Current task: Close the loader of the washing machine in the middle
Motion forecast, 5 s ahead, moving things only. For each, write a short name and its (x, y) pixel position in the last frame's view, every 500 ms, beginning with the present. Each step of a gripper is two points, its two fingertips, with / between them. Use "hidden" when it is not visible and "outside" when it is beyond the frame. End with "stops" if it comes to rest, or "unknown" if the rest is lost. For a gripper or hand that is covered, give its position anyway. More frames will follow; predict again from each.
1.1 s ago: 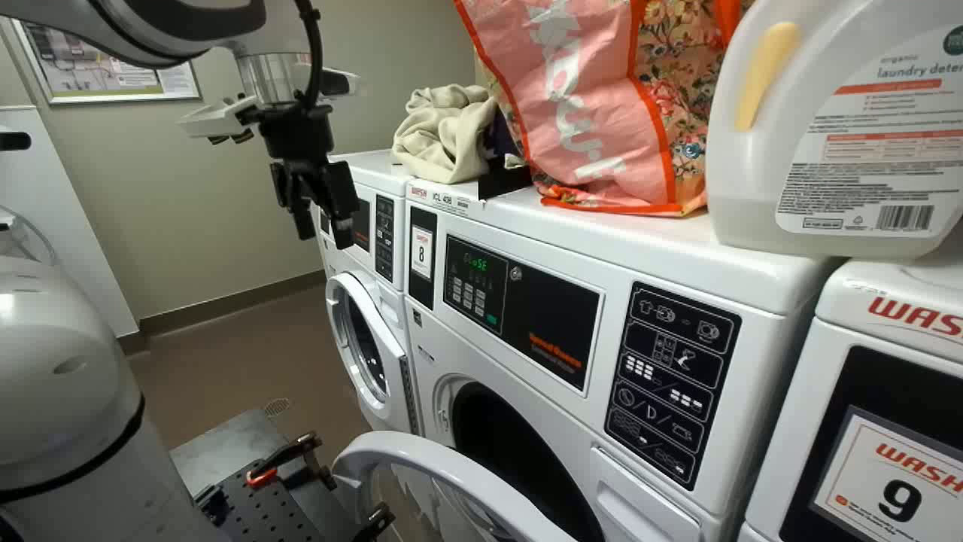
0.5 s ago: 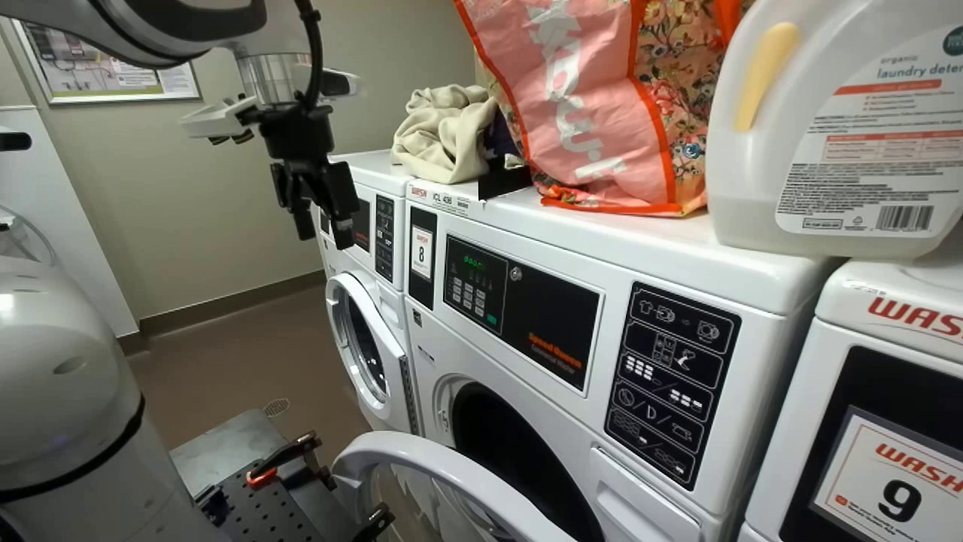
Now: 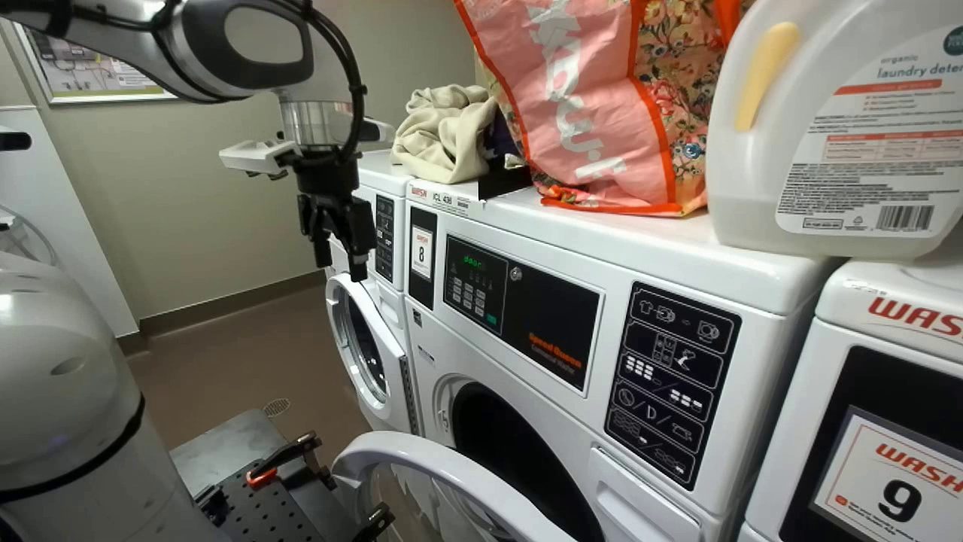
round white washing machine door: (448, 500) (448, 500) (448, 500) (448, 500) (448, 500) (450, 500) (461, 495) (475, 488) (489, 481) (499, 478) (508, 476)
gripper: (361, 278)/(327, 266) (372, 328)/(344, 310) (375, 388)/(352, 361) (367, 435)/(352, 402) (352, 482)/(343, 441) (365, 499)/(354, 459) (394, 485)/(378, 449) (410, 466)/(396, 433) (413, 448)/(399, 419) (424, 442)/(410, 417) (439, 427)/(424, 407)

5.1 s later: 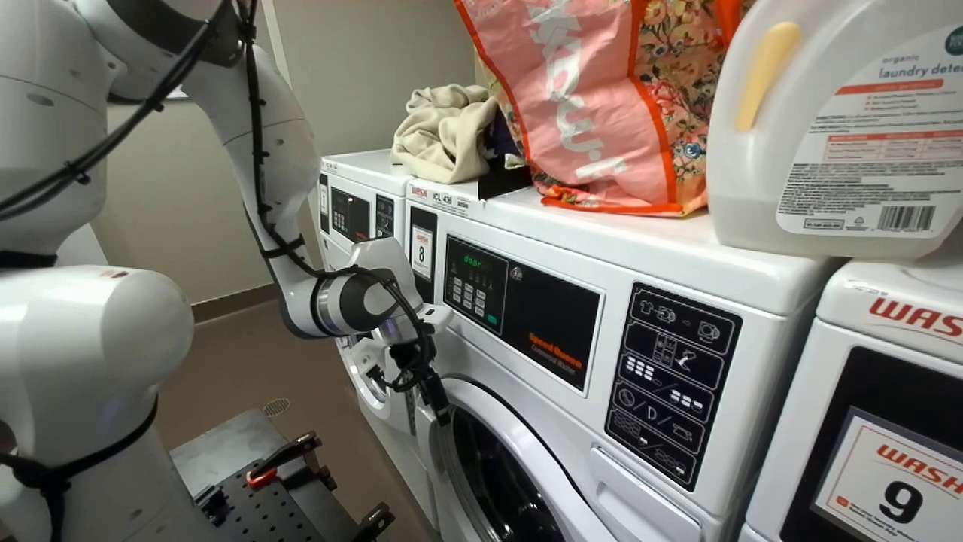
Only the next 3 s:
gripper: (445, 421)/(430, 402) (449, 416)/(433, 401) (448, 416)/(433, 401) (442, 401)/(427, 387) (429, 363)/(409, 350) (421, 332)/(401, 320) (397, 289)/(379, 280)

